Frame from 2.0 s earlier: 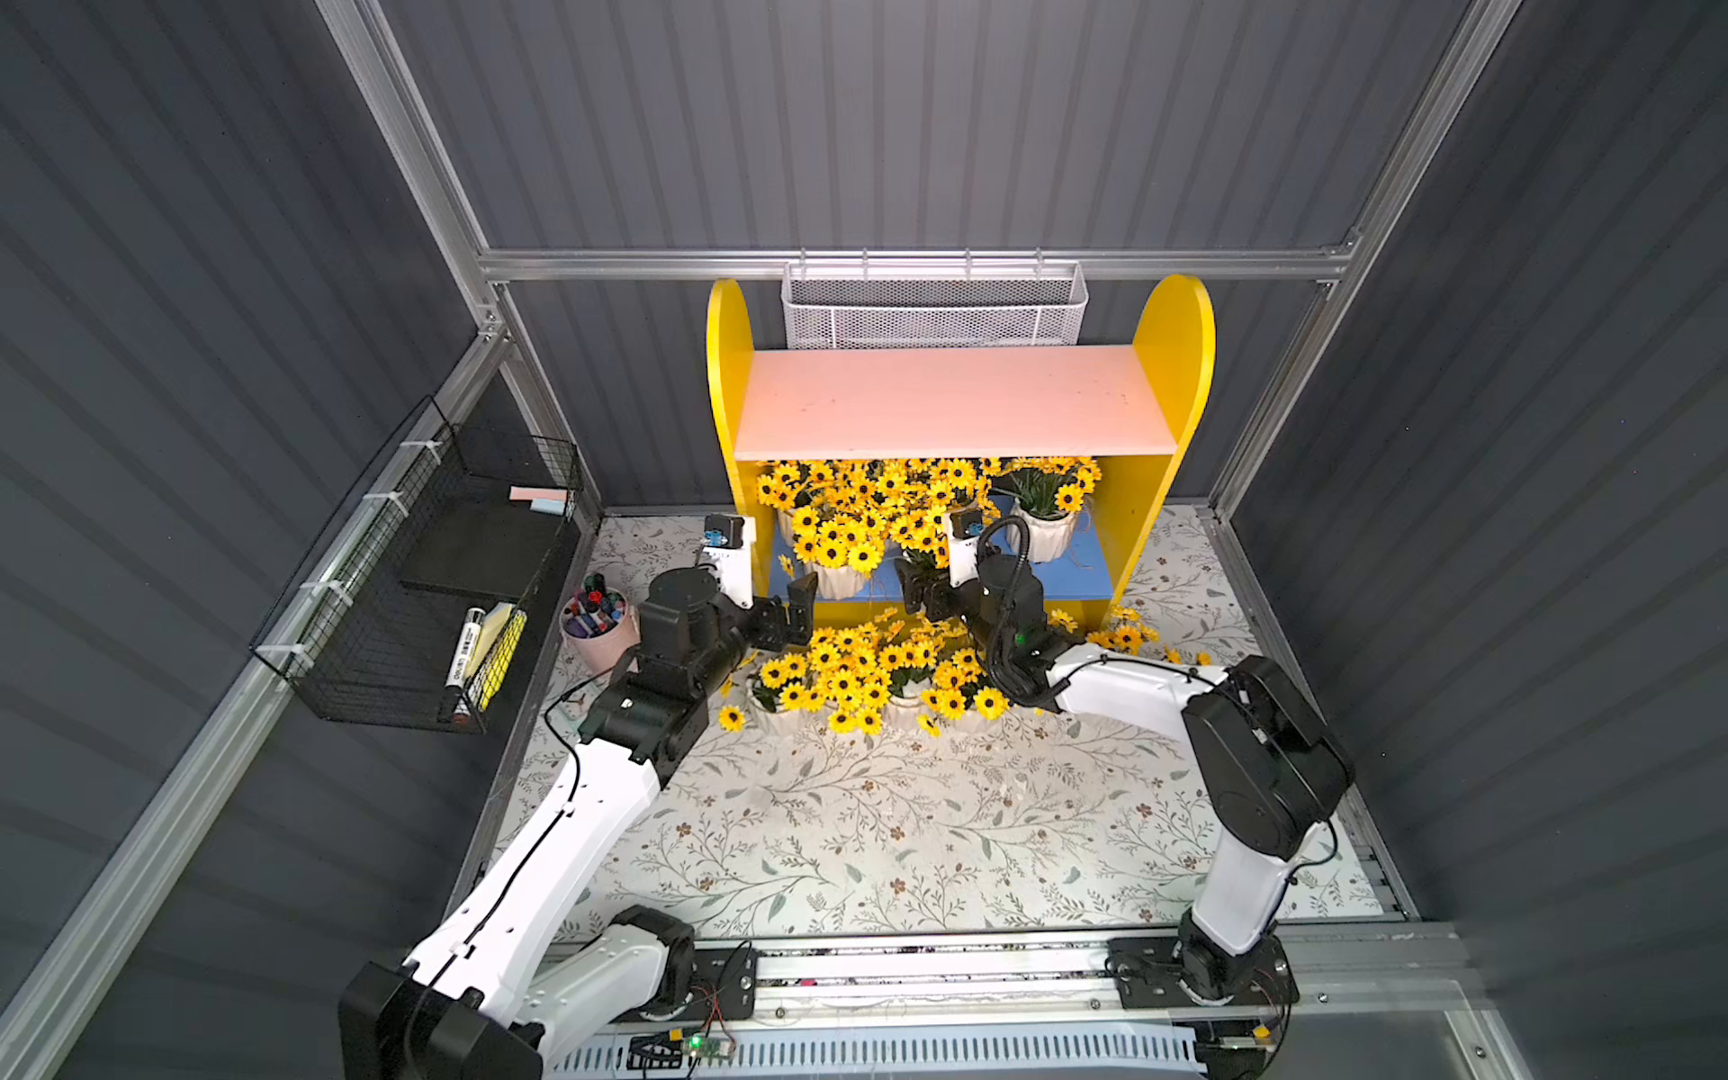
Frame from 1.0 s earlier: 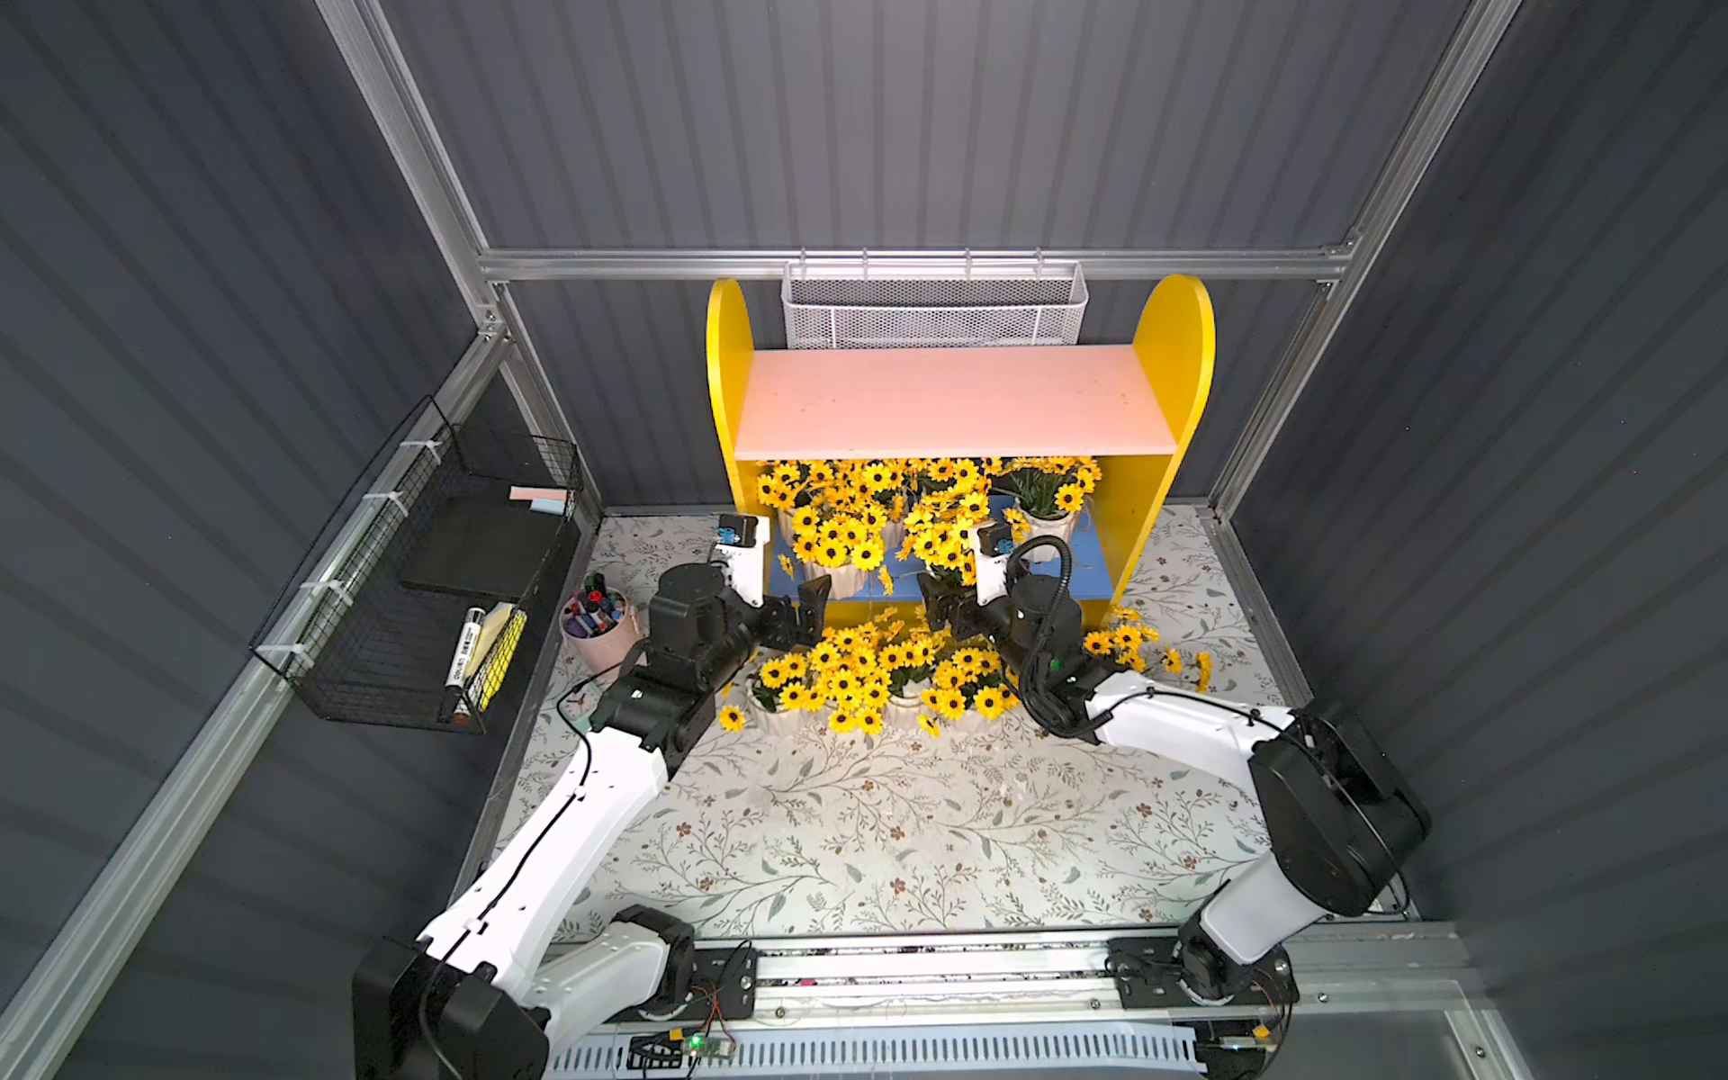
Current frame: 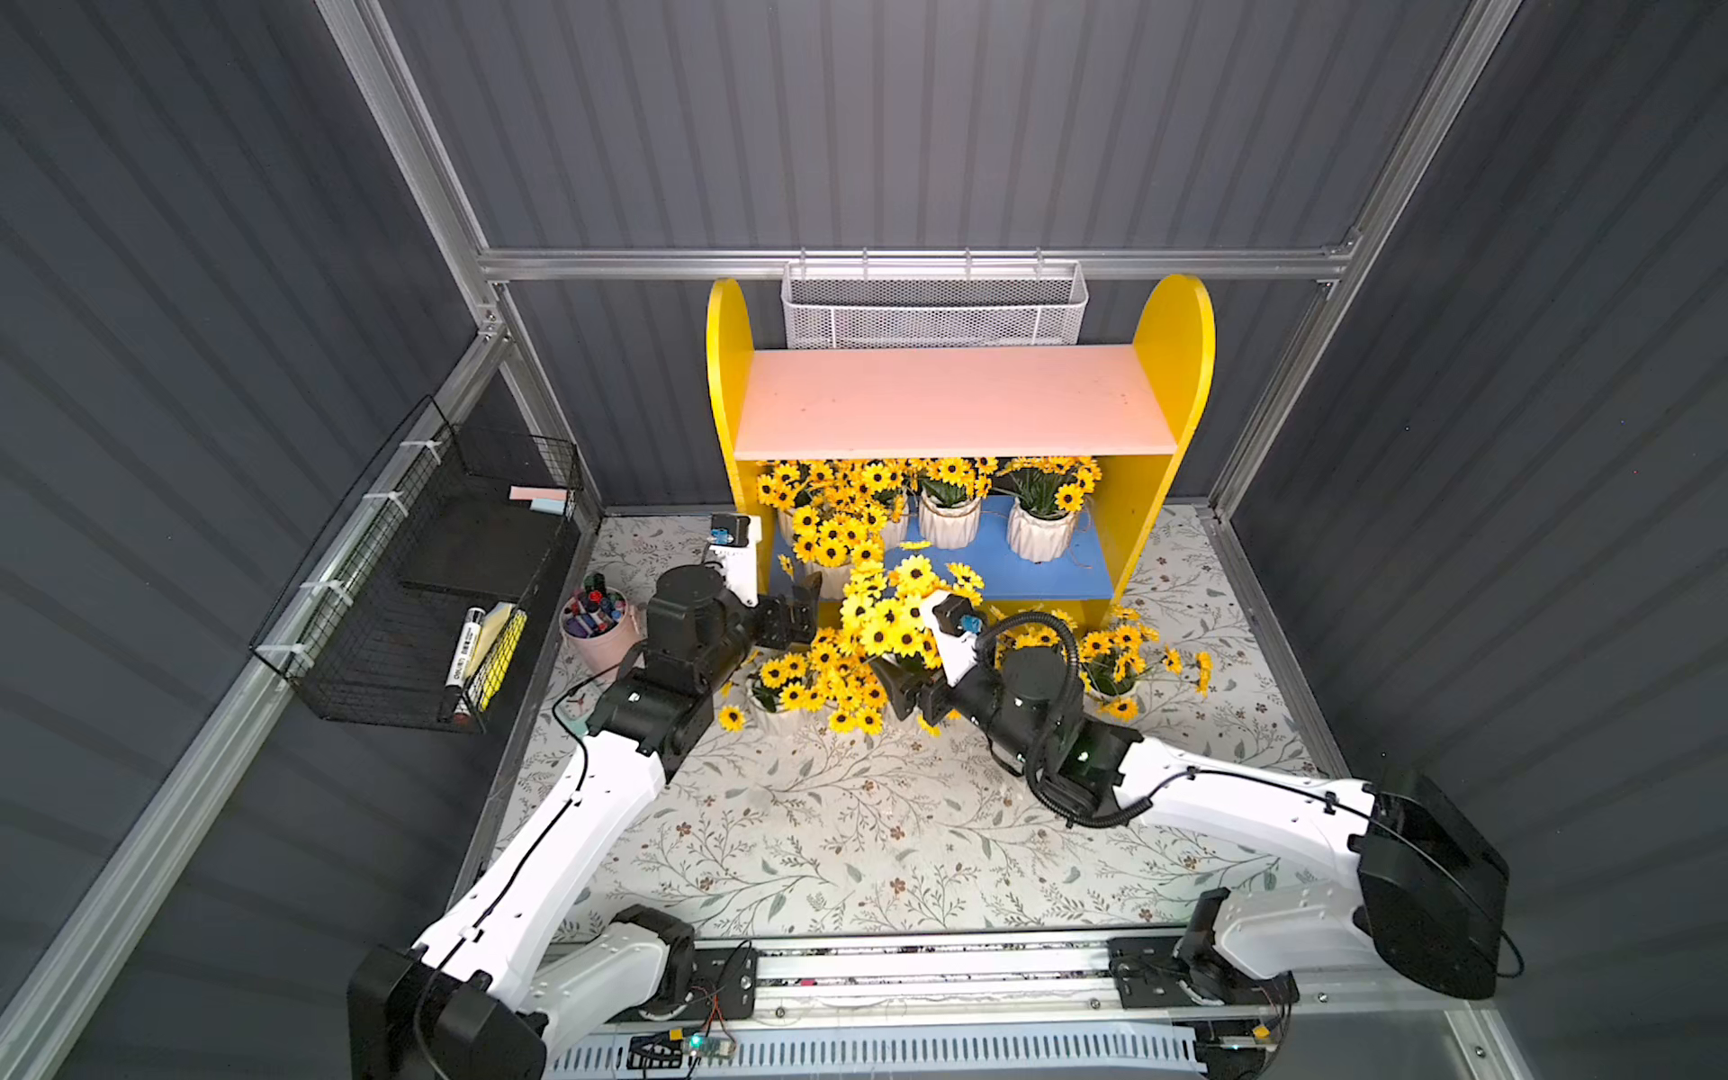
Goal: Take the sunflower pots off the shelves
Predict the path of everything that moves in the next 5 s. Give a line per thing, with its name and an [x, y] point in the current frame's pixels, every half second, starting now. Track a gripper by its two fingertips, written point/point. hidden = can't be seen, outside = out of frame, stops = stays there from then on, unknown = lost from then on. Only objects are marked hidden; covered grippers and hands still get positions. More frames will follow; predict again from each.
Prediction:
sunflower pot: [902, 634] [842, 698] [782, 762] stops
robot's left gripper: [747, 567]/[818, 577] [688, 563]/[769, 568] [678, 562]/[761, 566] [681, 562]/[764, 567] [688, 561]/[770, 569] [694, 561]/[775, 570] [704, 562]/[784, 573] [754, 567]/[825, 587] [812, 592]/[877, 619] [816, 602]/[880, 621] [814, 583]/[878, 597]
robot's right gripper: [871, 649]/[925, 606] [795, 776]/[836, 712] [754, 807]/[789, 749] [754, 782]/[789, 728] [754, 782]/[790, 722] [768, 784]/[802, 725] [794, 805]/[823, 744] [850, 762]/[894, 704] [962, 654]/[1023, 628] [988, 665]/[1049, 645] [1018, 680]/[1078, 660]

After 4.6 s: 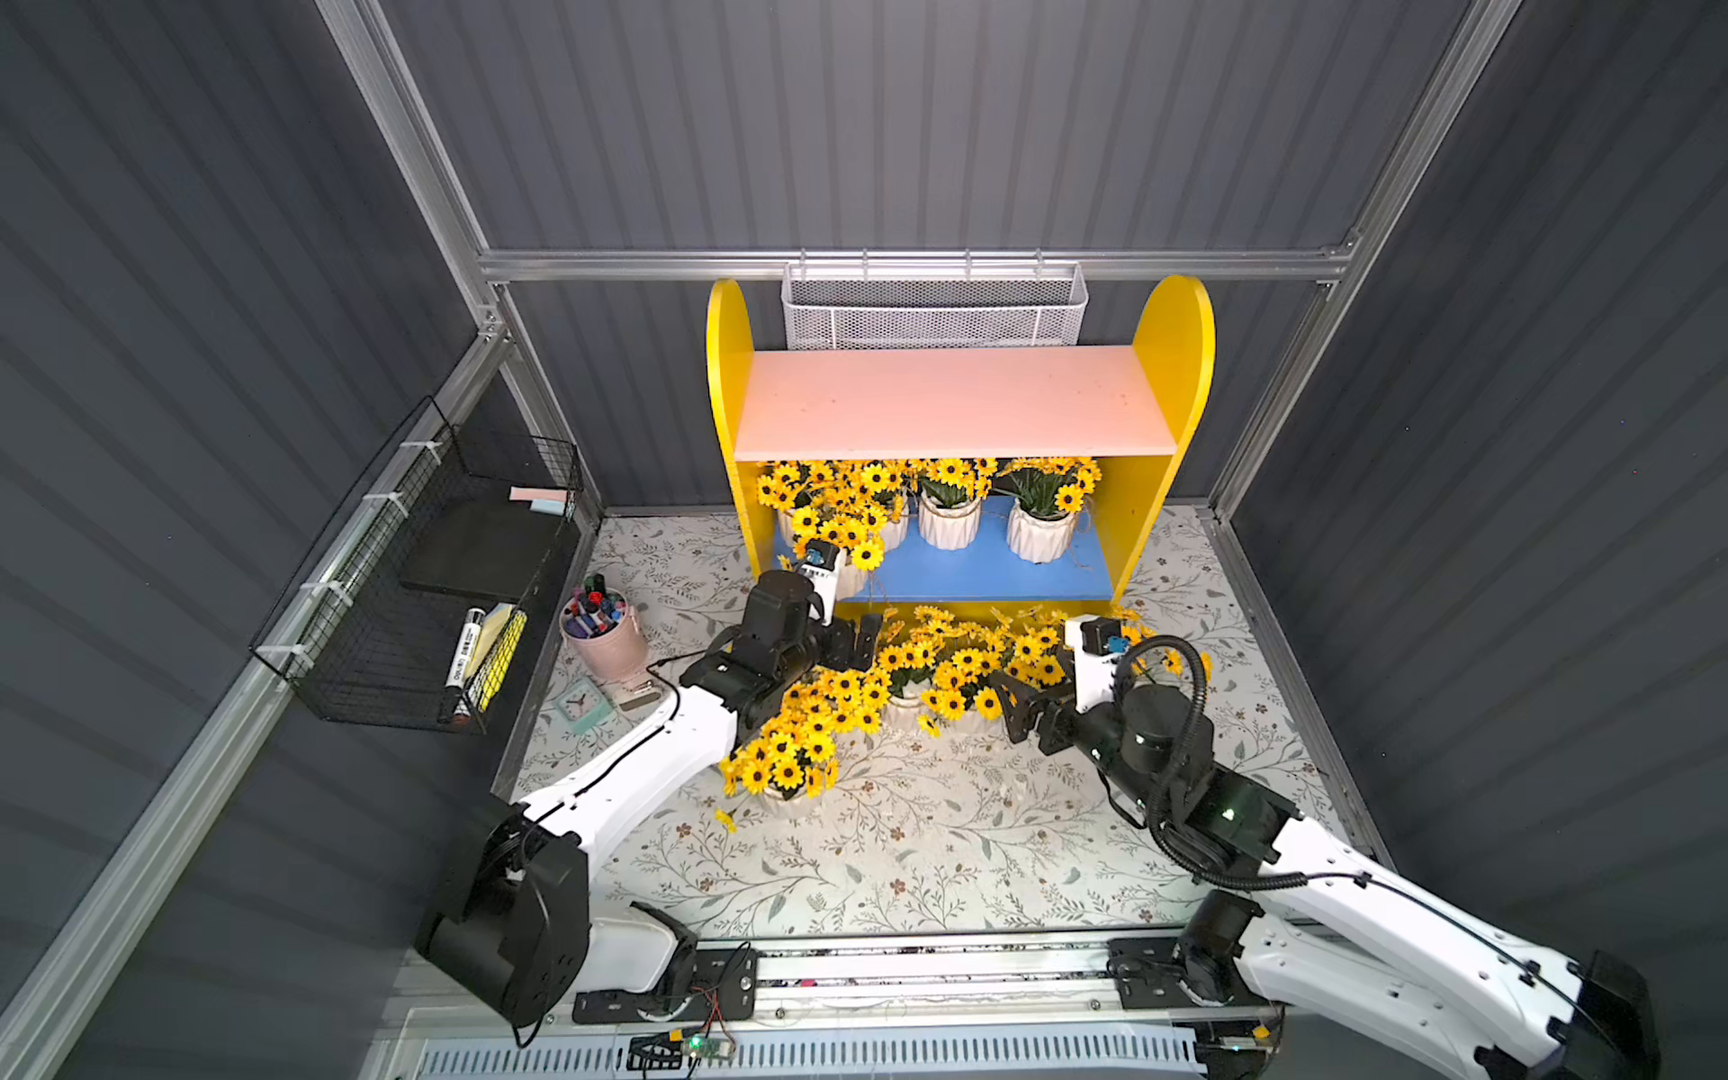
robot's left gripper: [816, 600]/[880, 618] [812, 584]/[876, 596] [807, 563]/[873, 571] [803, 546]/[870, 553] [806, 547]/[872, 556] [804, 540]/[869, 548] [804, 535]/[868, 543] [802, 526]/[867, 535] [805, 524]/[866, 534] [805, 530]/[865, 542] [815, 530]/[875, 549]
robot's right gripper: [994, 669]/[1055, 650] [1018, 684]/[1077, 665] [1013, 692]/[1071, 670] [1005, 699]/[1061, 674] [996, 704]/[1051, 677] [990, 702]/[1045, 676] stops

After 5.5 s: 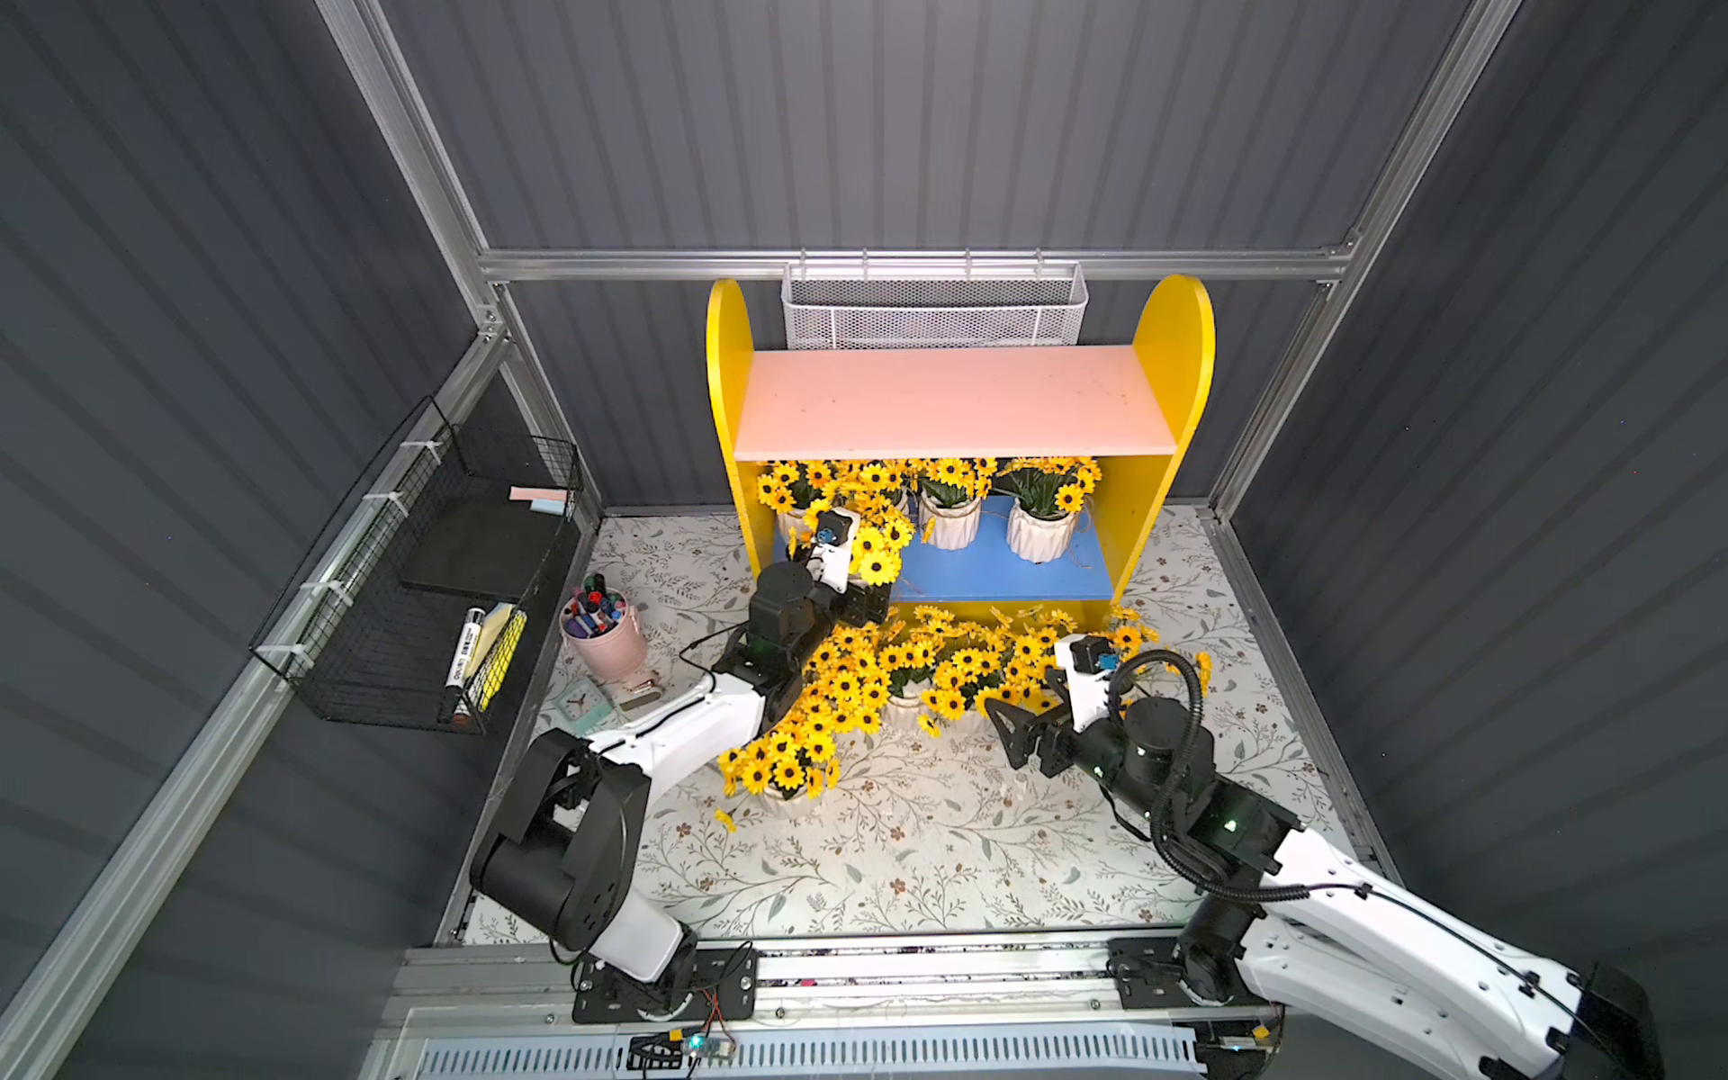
sunflower pot: [864, 567] [886, 629] [923, 764] [937, 807] [947, 807] [942, 807] [940, 815] [938, 826] [934, 832] stops
robot's left gripper: [833, 534]/[893, 558] [875, 565]/[938, 603] [905, 725]/[958, 783] [908, 778]/[957, 831] [925, 769]/[976, 817] [915, 754]/[972, 804] [908, 757]/[962, 819] [909, 777]/[958, 840] [905, 795]/[947, 866] [886, 813]/[927, 883] [845, 810]/[896, 869]
robot's right gripper: [988, 696]/[1043, 669] [1015, 679]/[1076, 665] [1060, 653]/[1121, 651] [1035, 680]/[1083, 671] [1026, 689]/[1074, 677] [1025, 691]/[1075, 677] [1029, 695]/[1080, 682] [1029, 697]/[1081, 683] [1023, 701]/[1074, 688] [1017, 705]/[1067, 693] [1007, 728]/[1054, 716]

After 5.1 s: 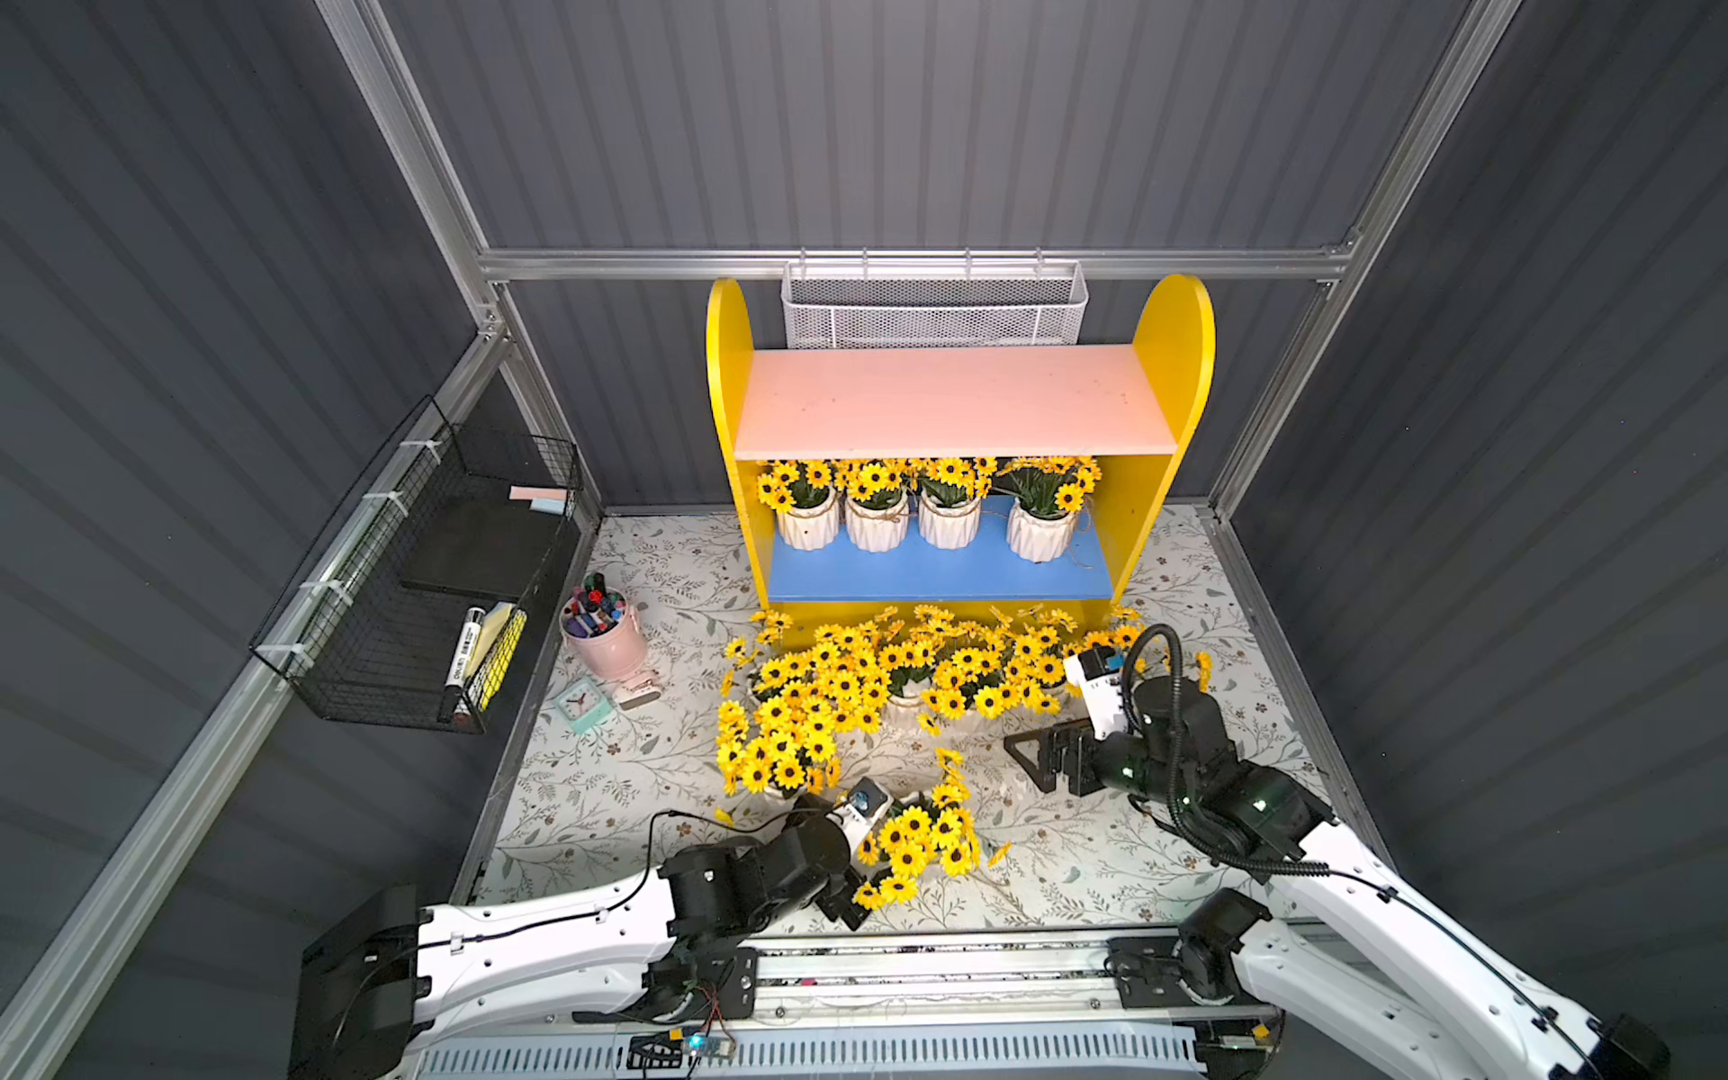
sunflower pot: [921, 837] [918, 837] [915, 832] [895, 804] [871, 772] [859, 768] stops
robot's left gripper: [842, 813]/[893, 871] [815, 818]/[873, 865] [826, 808]/[885, 856] [835, 804]/[893, 854] [821, 788]/[883, 838] [809, 735]/[879, 786] [836, 619]/[913, 673] [783, 562]/[854, 585] [795, 596]/[861, 609] stops
robot's right gripper: [1003, 738]/[1048, 726] [975, 837]/[1016, 827] [932, 858]/[982, 843] [911, 812]/[967, 806] [890, 782]/[945, 778] [882, 782]/[934, 777] [977, 734]/[1038, 719] [1015, 557]/[1085, 559] [1009, 549]/[1072, 552] [1016, 535]/[1077, 538] [1008, 517]/[1067, 517]

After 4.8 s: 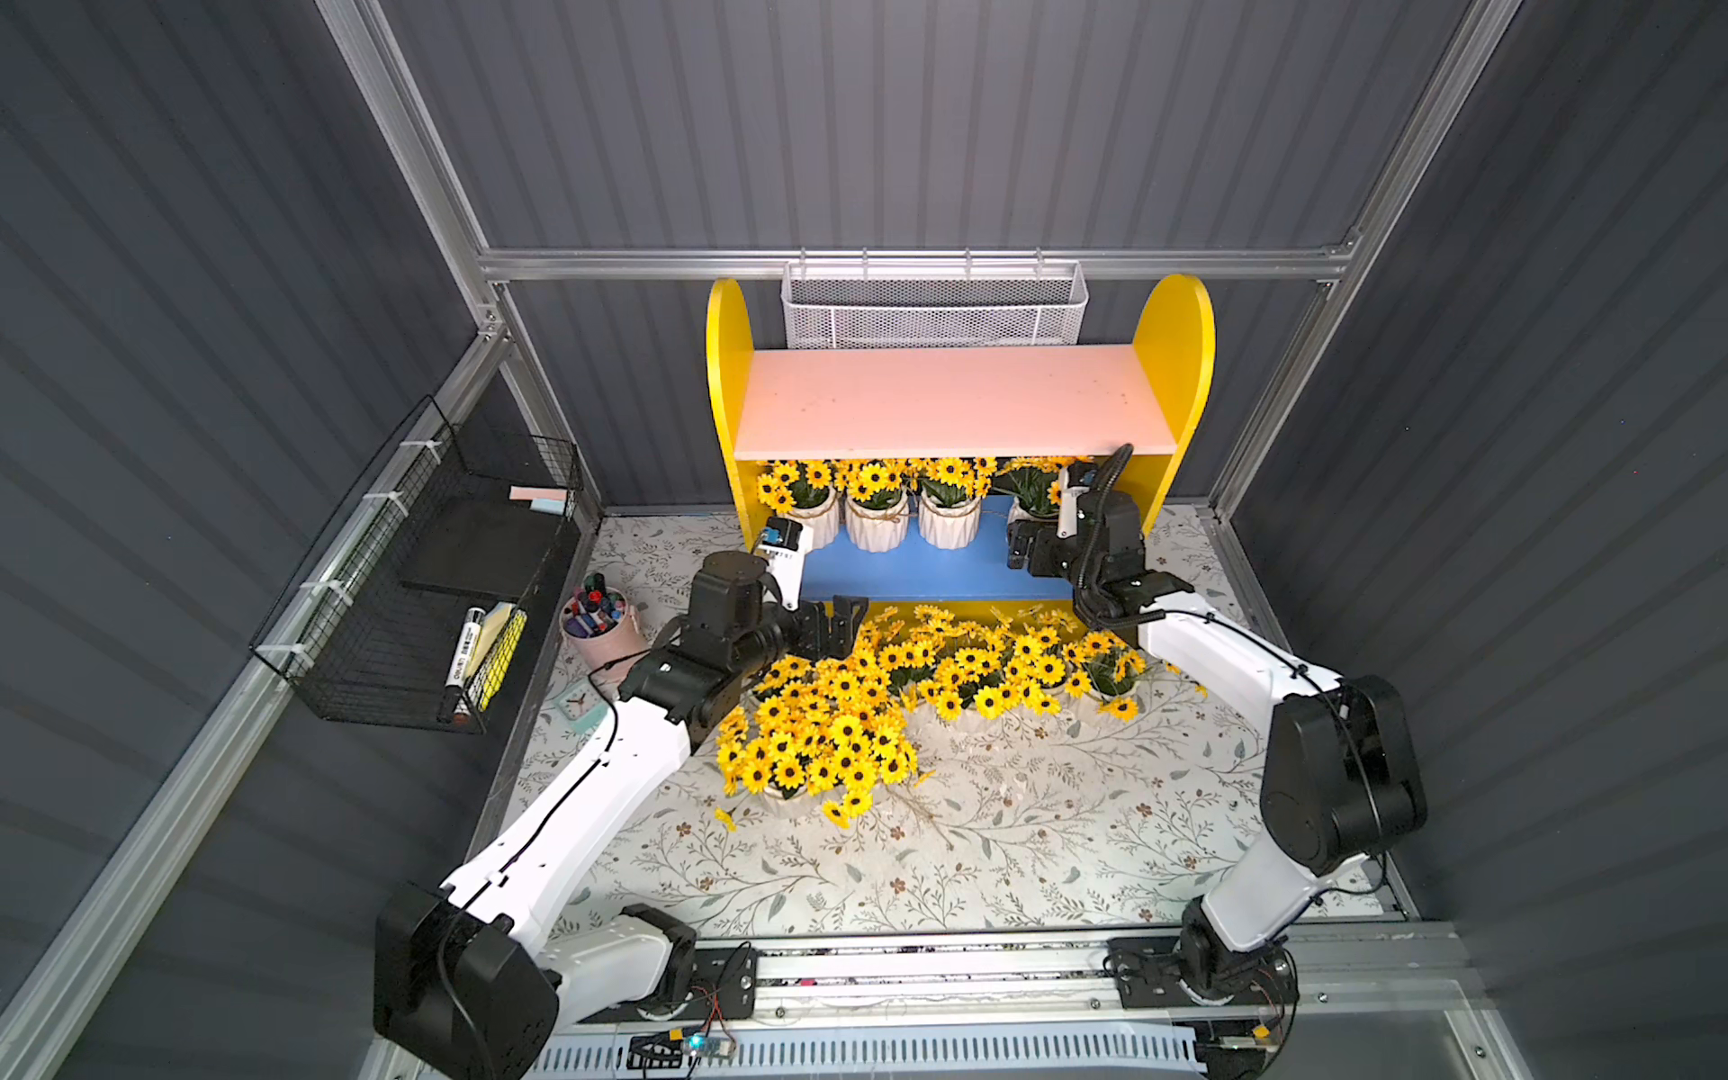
sunflower pot: [1040, 502] [1033, 498] [1029, 497] [1027, 495] [1028, 503] [1030, 514] [1031, 526] [1027, 536] [1024, 546] [1021, 583] [1007, 678]
robot's left gripper: [800, 589]/[864, 603] [803, 590]/[867, 605] [806, 591]/[869, 606] [807, 589]/[870, 605] [808, 589]/[870, 605] [810, 591]/[873, 607] [814, 588]/[877, 606] [819, 590]/[880, 609] [821, 590]/[883, 610] [828, 596]/[889, 618] [835, 599]/[896, 625]
robot's right gripper: [1010, 524]/[1070, 526] [1007, 506]/[1066, 506] [1005, 508]/[1064, 506] [1002, 501]/[1060, 498] [1005, 509]/[1060, 505] [1009, 531]/[1064, 523] [1009, 545]/[1064, 535] [1009, 556]/[1064, 544] [1005, 560]/[1062, 544] [995, 609]/[1053, 584] [989, 712]/[1042, 676]

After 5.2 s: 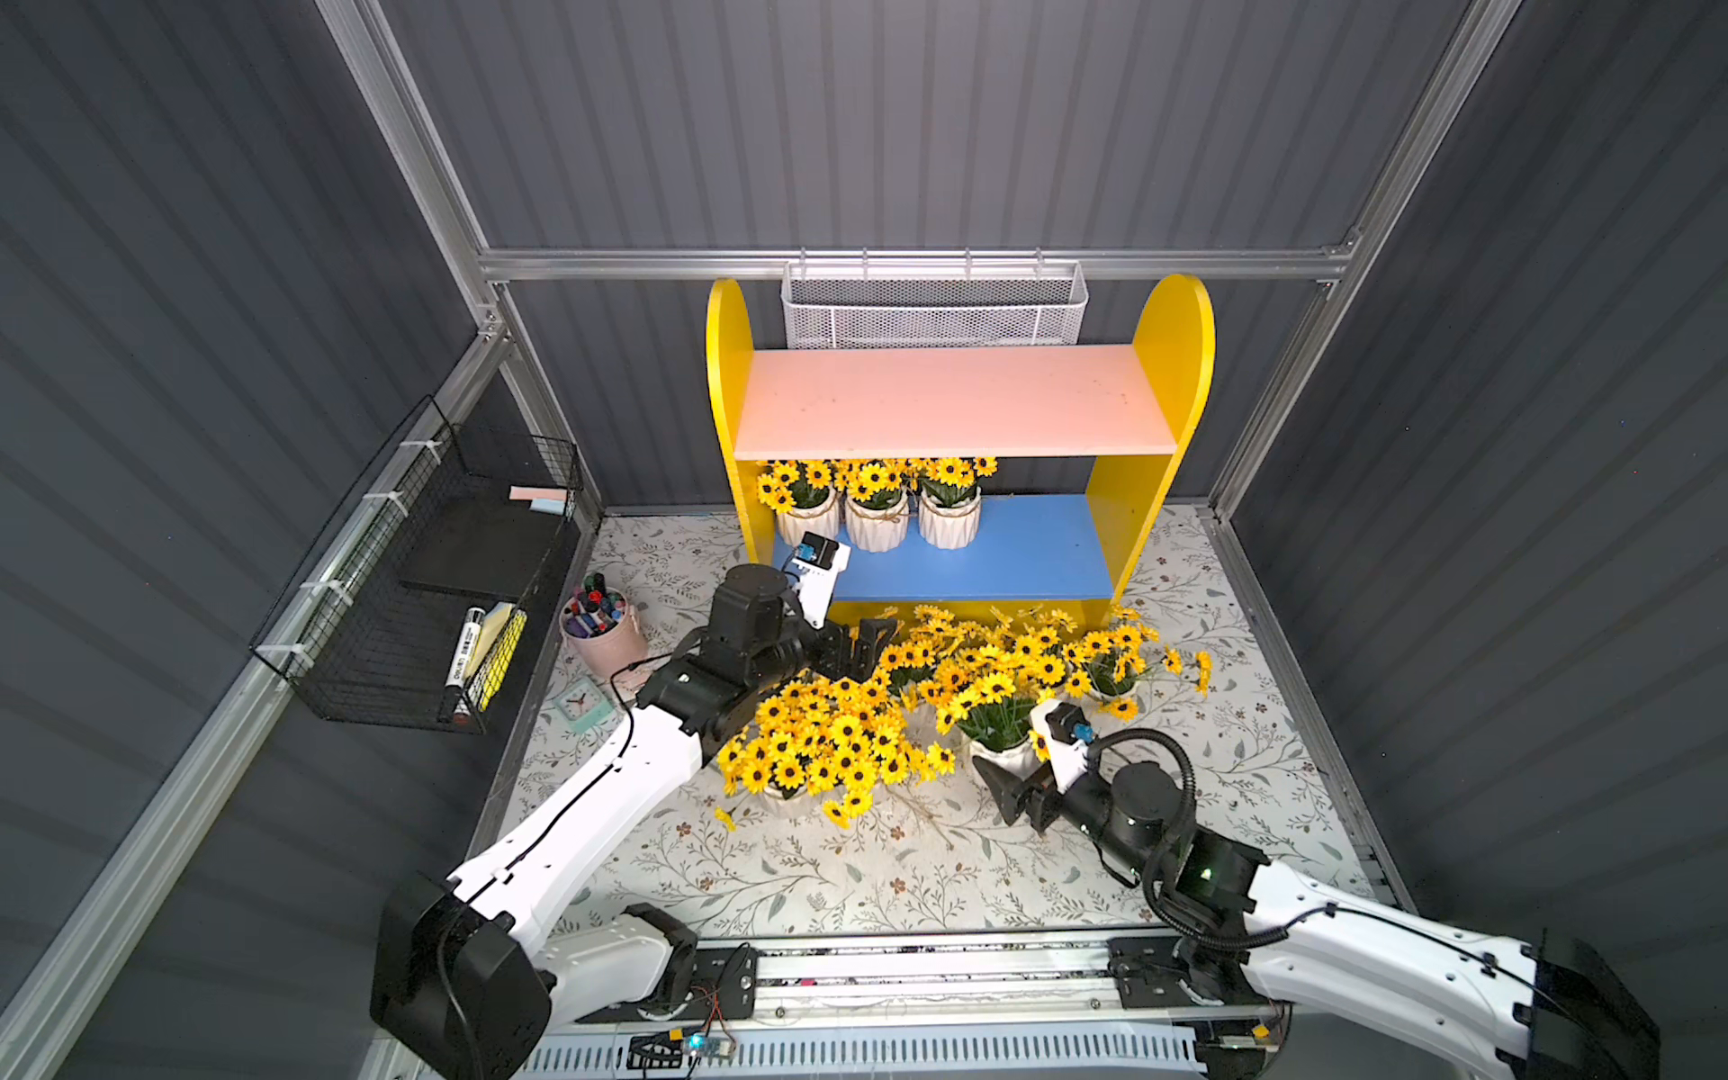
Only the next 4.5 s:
sunflower pot: [999, 726] [962, 757] [945, 764] stops
robot's left gripper: [834, 600]/[895, 627] [827, 598]/[889, 626] [826, 598]/[888, 627] [827, 599]/[889, 629] [833, 591]/[895, 623] [895, 591]/[956, 621] [935, 523]/[1001, 537] [937, 523]/[1003, 536] [930, 515]/[994, 528] [926, 506]/[988, 520]
robot's right gripper: [976, 752]/[1025, 713] [944, 790]/[989, 750] [920, 785]/[965, 746] [921, 776]/[974, 738] [968, 787]/[1022, 747] [1049, 697]/[1120, 689] [1065, 680]/[1134, 678] stops

